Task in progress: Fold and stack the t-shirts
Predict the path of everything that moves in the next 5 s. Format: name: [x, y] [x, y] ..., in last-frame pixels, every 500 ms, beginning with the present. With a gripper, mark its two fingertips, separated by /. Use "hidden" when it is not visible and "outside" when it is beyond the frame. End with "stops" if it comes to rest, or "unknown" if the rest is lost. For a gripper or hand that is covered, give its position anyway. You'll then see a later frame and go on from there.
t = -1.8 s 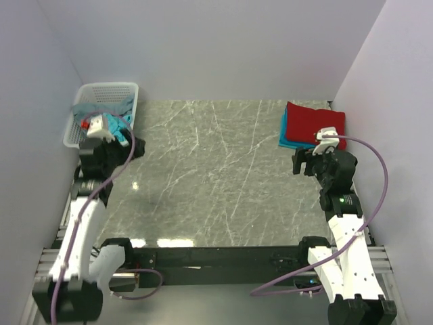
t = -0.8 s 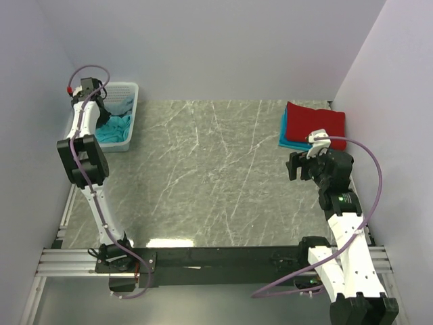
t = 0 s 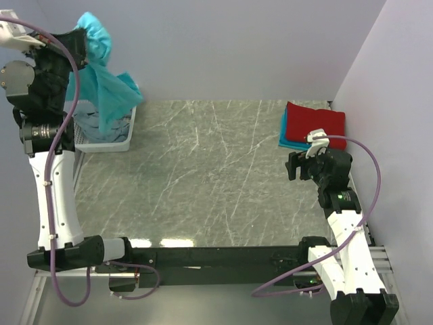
turquoise t-shirt: [103, 80] [182, 130] [210, 167] [213, 172] [213, 173] [213, 173] [213, 173] [212, 170] [209, 148] [199, 158] [196, 163]
robot's left gripper: [84, 29]/[84, 29] [178, 66]/[178, 66] [189, 113]/[202, 114] [173, 149]/[188, 156] [184, 158]/[196, 163] [188, 164]/[199, 169] [194, 168]/[194, 168] [194, 150]/[194, 150] [183, 85]/[183, 85] [179, 126]/[179, 126] [166, 140]/[166, 140]
robot's right gripper: [286, 163]/[306, 157] [287, 163]/[307, 157] [284, 165]/[304, 158] [257, 193]/[264, 178] [240, 173]/[239, 160] [236, 174]/[234, 167] [236, 177]/[236, 177] [241, 158]/[241, 158] [257, 77]/[257, 77] [230, 170]/[233, 158] [215, 168]/[219, 160]

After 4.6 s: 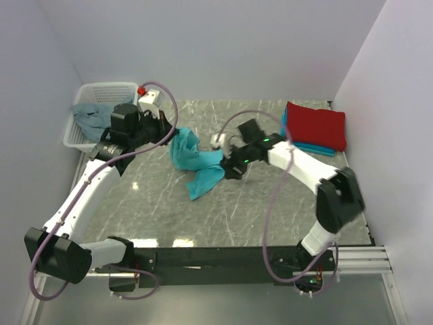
turquoise t-shirt: [197, 162] [196, 164] [196, 164] [197, 161] [209, 166] [218, 185] [218, 193] stops
robot's left gripper: [178, 130]/[178, 130] [165, 141]/[165, 141] [163, 141]/[163, 141] [162, 139]/[162, 139] [147, 78]/[147, 78] [175, 193]/[185, 194] [171, 179]/[183, 177] [174, 184]/[185, 180] [171, 138]/[182, 134] [182, 136]/[191, 134] [189, 137]/[192, 137]
robot's right gripper: [225, 178]/[228, 167] [215, 166]/[218, 158] [216, 165]/[219, 158] [219, 160]/[219, 160] [249, 79]/[249, 79] [274, 220]/[276, 208] [263, 187]/[268, 178] [257, 185]/[263, 179] [255, 183]/[259, 178] [253, 184]/[257, 178] [254, 182]/[254, 182]

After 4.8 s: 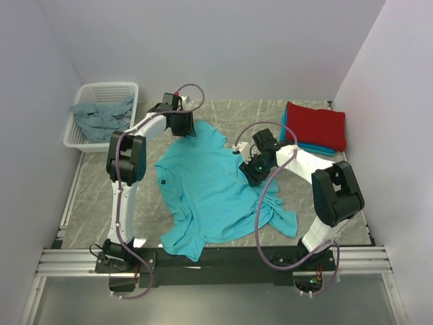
turquoise t-shirt: [219, 193] [217, 185] [216, 181] [216, 181] [216, 181] [216, 181] [216, 179] [214, 147] [210, 154] [209, 183] [210, 183]
robot's left gripper: [187, 136]/[195, 136] [188, 138]/[188, 138] [172, 123]/[178, 122] [170, 142]/[181, 147] [204, 201]/[206, 220] [205, 218]/[204, 235] [205, 229]/[205, 229] [179, 149]/[179, 149] [178, 159]/[179, 160] [182, 158]/[196, 179] [169, 165]/[189, 167]
robot's right gripper: [251, 186]/[255, 180] [261, 156]/[261, 156] [261, 148]/[270, 138] [273, 180]/[270, 166] [269, 190]/[265, 177] [267, 190]/[263, 178] [266, 186]/[266, 186] [261, 111]/[261, 111] [285, 144]/[285, 144] [285, 190]/[288, 177] [258, 186]/[259, 184]

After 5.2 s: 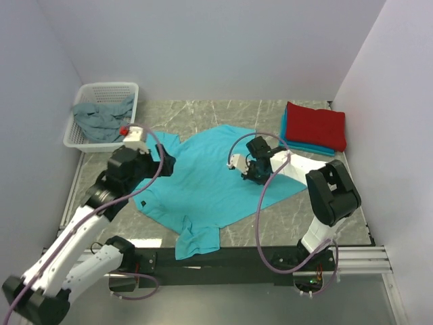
turquoise t-shirt: [210, 183] [214, 194] [214, 194] [214, 194] [214, 194] [214, 194] [214, 194] [214, 194] [215, 192] [217, 190] [219, 188]
robot's left gripper: [152, 159]/[175, 159] [145, 156]/[169, 156] [148, 153]/[172, 157] [148, 157]/[171, 161] [147, 156]/[171, 161] [148, 156]/[172, 161] [148, 156]/[172, 161] [148, 156]/[172, 161] [146, 149]/[167, 147] [158, 136]/[169, 135] [145, 132]/[156, 130]
robot's right gripper: [259, 184]/[259, 182] [262, 218]/[262, 218] [267, 155]/[270, 152] [265, 149]/[269, 147] [268, 142]/[272, 141] [272, 154]/[276, 154] [270, 157]/[275, 157] [269, 155]/[270, 155] [270, 147]/[270, 147] [267, 133]/[267, 133] [274, 128]/[274, 128]

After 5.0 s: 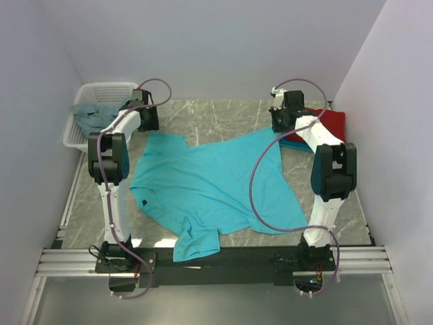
turquoise t-shirt: [219, 188] [219, 188] [220, 186] [221, 185] [220, 179] [212, 130] [205, 114] [207, 166] [217, 194] [218, 185] [218, 179]
robot's left gripper: [146, 131]/[157, 130] [148, 134]/[157, 133] [150, 134]/[156, 133] [155, 132]/[156, 132] [158, 128]/[158, 128] [131, 64]/[131, 64] [28, 47]/[28, 47] [49, 57]/[49, 57] [146, 121]/[146, 121] [153, 110]/[153, 110] [154, 110]/[154, 110]
robot's right gripper: [274, 129]/[274, 129] [276, 126]/[276, 126] [280, 125]/[280, 125] [281, 124]/[281, 124] [280, 123]/[280, 123] [296, 83]/[296, 83] [385, 74]/[385, 74] [379, 82]/[379, 82] [290, 125]/[290, 125] [269, 114]/[269, 114] [269, 107]/[269, 107]

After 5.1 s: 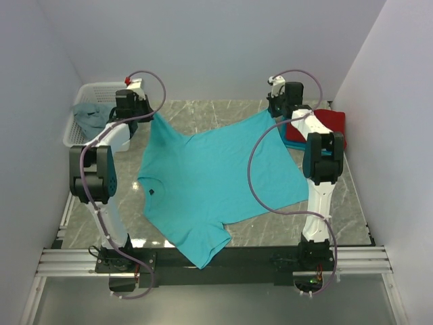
turquoise t-shirt: [218, 179] [219, 180] [220, 180] [221, 182] [222, 183] [224, 185] [224, 187] [224, 188] stops
robot's left gripper: [154, 112]/[154, 112] [150, 116]/[150, 116] [149, 124]/[149, 124] [150, 134]/[150, 134] [151, 143]/[151, 143] [153, 151]/[153, 151] [155, 156]/[155, 156] [156, 161]/[156, 161] stops
robot's right gripper: [268, 110]/[268, 110] [272, 115]/[272, 115] [278, 113]/[278, 113] [277, 116]/[277, 116] [281, 118]/[281, 118] [281, 119]/[281, 119] [283, 123]/[283, 123] [284, 126]/[284, 126] [284, 129]/[284, 129] [284, 130]/[284, 130] [292, 143]/[296, 141]

